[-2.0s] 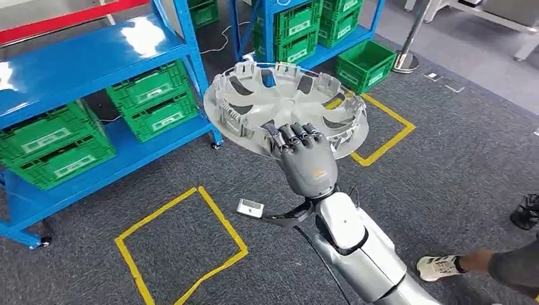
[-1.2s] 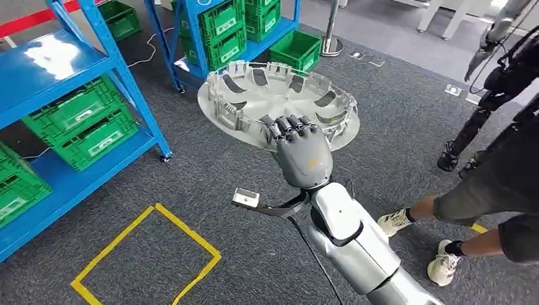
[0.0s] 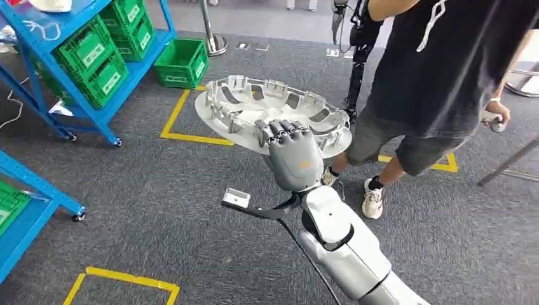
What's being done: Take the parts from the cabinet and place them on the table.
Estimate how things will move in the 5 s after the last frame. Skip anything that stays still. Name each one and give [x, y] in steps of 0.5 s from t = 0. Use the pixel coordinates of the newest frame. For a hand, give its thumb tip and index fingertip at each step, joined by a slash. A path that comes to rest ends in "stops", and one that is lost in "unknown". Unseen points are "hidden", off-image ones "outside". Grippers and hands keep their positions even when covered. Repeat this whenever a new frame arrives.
right robot hand: [265, 136]/[259, 122] [261, 138]/[255, 125] [260, 140]/[254, 127] [262, 141]/[256, 127] [265, 141]/[259, 128] [267, 140]/[261, 127] [269, 139]/[264, 126] [270, 139]/[266, 127] [272, 139]/[269, 128] [270, 139]/[267, 128] [269, 138]/[264, 127]
human hand on the left: [494, 120]/[502, 128] [430, 96]/[438, 102] [373, 77]/[379, 83] [323, 67]/[330, 72] [275, 59]/[280, 65] [228, 62]/[234, 68] [182, 65]/[187, 71] [129, 82]/[135, 88] [77, 99]/[82, 105] outside outside

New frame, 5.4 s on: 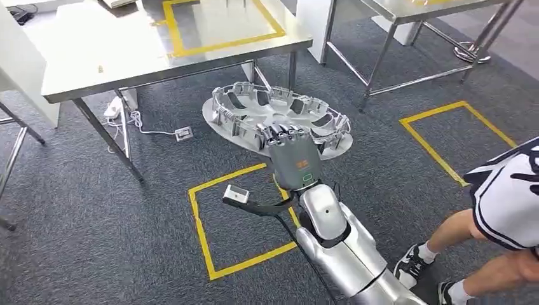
silver plastic wheel cover: [277, 121] [275, 124] [272, 127] [271, 129] [273, 132] [275, 133] [276, 126] [278, 119] [283, 123] [290, 133] [284, 122]
right robot hand: [267, 138]/[262, 127] [267, 141]/[262, 131] [267, 145]/[262, 134] [267, 147]/[262, 137] [269, 149]/[262, 139] [270, 149]/[263, 139] [273, 142]/[267, 133] [276, 136]/[270, 127] [279, 137]/[272, 128] [286, 151]/[279, 141] [282, 149]/[274, 136]

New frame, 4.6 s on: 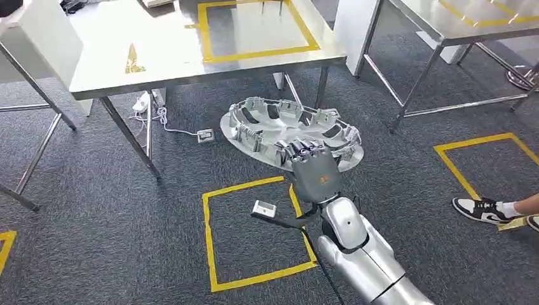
silver plastic wheel cover: [291, 135] [282, 119] [289, 82] [281, 82] [283, 86] [292, 89] [291, 90] [274, 90] [275, 97] [276, 88] [256, 77]
right robot hand: [287, 153]/[280, 143] [280, 148]/[272, 135] [292, 132]/[285, 113] [284, 126]/[276, 107] [284, 125]/[276, 108] [290, 126]/[282, 110] [289, 127]/[281, 111] [274, 129]/[264, 114] [273, 132]/[264, 118] [273, 122]/[265, 107] [260, 107]/[251, 93]

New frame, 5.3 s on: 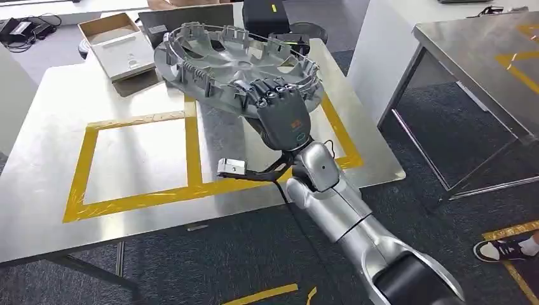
silver plastic wheel cover: [239, 71] [261, 69] [262, 106] [267, 140] [267, 148] [257, 139] [255, 126] [261, 112] [267, 98] [272, 83] [277, 68]
right robot hand: [248, 98]/[239, 83] [256, 85]/[253, 72] [259, 84]/[272, 34] [258, 81]/[281, 20] [260, 81]/[285, 19] [254, 83]/[279, 21] [253, 85]/[278, 23] [254, 89]/[280, 27] [249, 95]/[273, 33] [250, 101]/[273, 41] [251, 106]/[273, 49]

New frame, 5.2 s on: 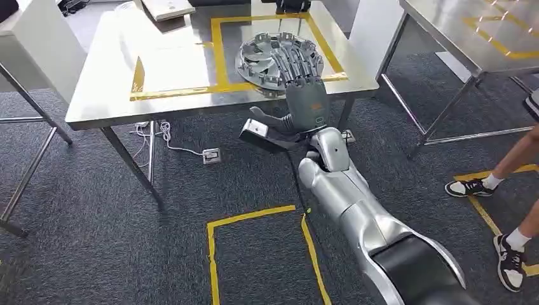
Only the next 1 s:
silver plastic wheel cover: [279, 62] [269, 61] [267, 56]
right robot hand: [252, 109]/[274, 52] [269, 127]/[285, 73] [308, 176]/[319, 146]

